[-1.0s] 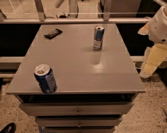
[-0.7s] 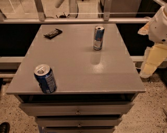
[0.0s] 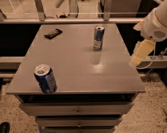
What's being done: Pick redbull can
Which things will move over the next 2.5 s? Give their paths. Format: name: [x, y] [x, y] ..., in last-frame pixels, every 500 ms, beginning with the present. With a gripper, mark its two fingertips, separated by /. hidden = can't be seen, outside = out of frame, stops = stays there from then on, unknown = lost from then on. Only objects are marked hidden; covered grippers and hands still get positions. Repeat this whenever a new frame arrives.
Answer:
slim blue and silver Red Bull can: [99, 38] [99, 38] [99, 38] [99, 38] [99, 37] [100, 27]
robot gripper with yellow fingers: [132, 65]/[134, 28] [111, 56]/[119, 26] [96, 50]/[107, 25] [93, 45]/[103, 27] [93, 38]/[98, 32] [94, 28]/[99, 22]

